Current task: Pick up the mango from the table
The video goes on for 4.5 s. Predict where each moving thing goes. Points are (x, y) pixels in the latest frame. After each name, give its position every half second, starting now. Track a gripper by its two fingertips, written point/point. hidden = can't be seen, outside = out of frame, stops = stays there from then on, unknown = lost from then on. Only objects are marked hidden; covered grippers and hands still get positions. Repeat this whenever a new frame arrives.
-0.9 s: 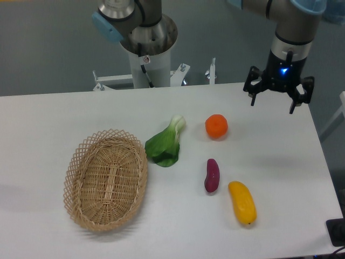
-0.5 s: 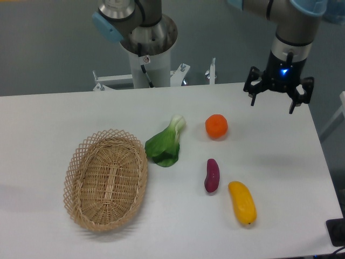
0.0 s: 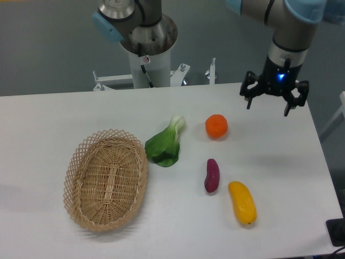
yellow mango: (243, 203) (243, 203) (243, 203) (243, 203) (243, 203) (243, 203) (245, 203) (251, 192) (256, 172) (252, 133)
gripper: (284, 112)/(250, 106) (273, 148)/(240, 146) (268, 181)/(236, 182) (269, 200)/(238, 200) (258, 203)/(228, 203) (256, 204)/(228, 204) (255, 205)/(236, 205) (270, 198)/(249, 200) (269, 171)/(245, 172) (266, 130)/(244, 127)

